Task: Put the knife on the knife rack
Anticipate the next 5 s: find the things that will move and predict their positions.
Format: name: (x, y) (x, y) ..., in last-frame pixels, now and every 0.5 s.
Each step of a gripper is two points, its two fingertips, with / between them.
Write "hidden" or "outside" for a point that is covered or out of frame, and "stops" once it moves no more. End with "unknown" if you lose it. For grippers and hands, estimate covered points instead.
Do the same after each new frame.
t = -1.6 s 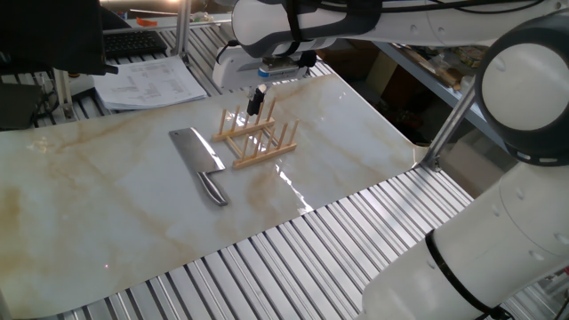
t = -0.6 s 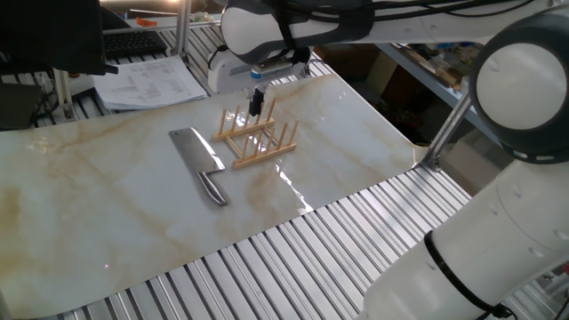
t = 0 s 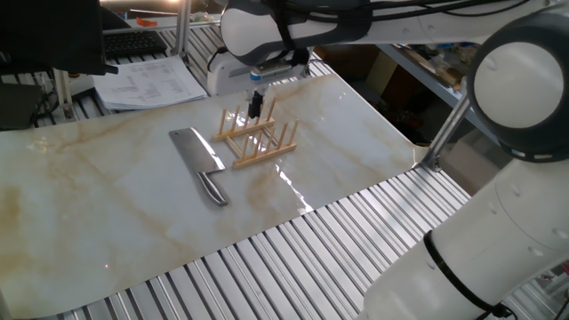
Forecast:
gripper: (255, 113)/(255, 113) (252, 119)/(252, 119) (247, 128)/(247, 128) (242, 137)/(242, 137) (238, 144)/(238, 144) (236, 150)/(236, 150) (235, 152)/(235, 152) (228, 151)/(228, 151) (228, 150)/(228, 150) (227, 152)/(227, 152) (219, 157)/(219, 157)

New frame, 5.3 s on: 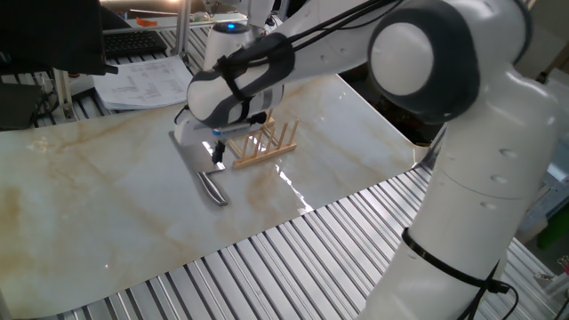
gripper: (217, 160)/(217, 160) (211, 165)/(211, 165) (209, 167)/(209, 167) (210, 171)/(210, 171) (210, 172)/(210, 172) (210, 172)/(210, 172) (210, 172)/(210, 172) (223, 170)/(193, 177) (219, 172)/(189, 180) stops

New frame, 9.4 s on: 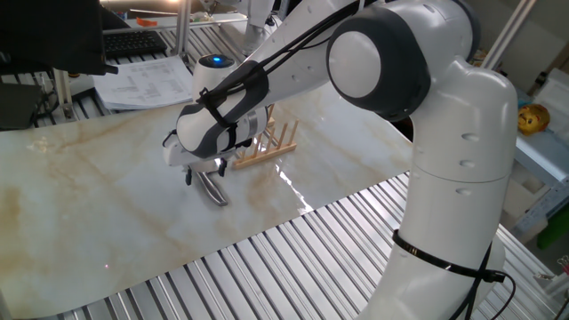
gripper: (220, 174)/(189, 182) (220, 174)/(189, 182) (220, 174)/(189, 182) (205, 176)/(205, 176) (205, 176)/(205, 176) (205, 176)/(205, 176) (205, 176)/(205, 176) (220, 174)/(189, 182) stops

